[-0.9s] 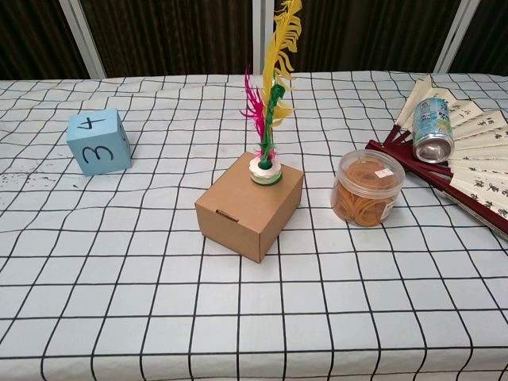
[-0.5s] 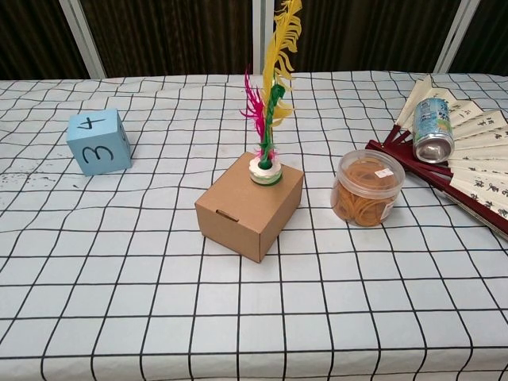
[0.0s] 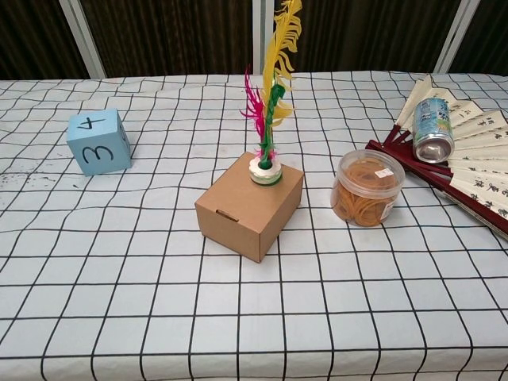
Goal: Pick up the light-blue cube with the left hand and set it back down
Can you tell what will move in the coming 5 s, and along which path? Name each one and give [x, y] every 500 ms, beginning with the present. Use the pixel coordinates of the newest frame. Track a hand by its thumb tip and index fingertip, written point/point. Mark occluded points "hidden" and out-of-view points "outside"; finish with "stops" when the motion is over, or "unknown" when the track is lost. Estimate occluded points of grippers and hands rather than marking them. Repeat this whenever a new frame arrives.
light-blue numbered cube: [100, 142] [100, 142] [100, 142] [100, 142] [100, 142] [101, 138] [108, 137] [105, 126] [98, 124] [92, 118] [82, 115]
left robot hand: outside [0, 178]/[35, 163] [64, 171]/[110, 156] [90, 158]/[130, 150] [93, 146]/[122, 149] [89, 132]/[112, 141] [104, 125]/[124, 137] [109, 107]/[125, 120] [107, 102]/[121, 115] [94, 88]/[108, 100] [72, 79]/[86, 90]

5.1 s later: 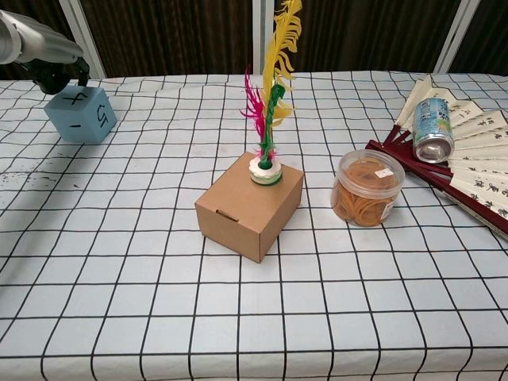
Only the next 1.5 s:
left robot hand: [67, 78]/[81, 88] [57, 79]/[71, 87] [33, 42]/[28, 30] outside

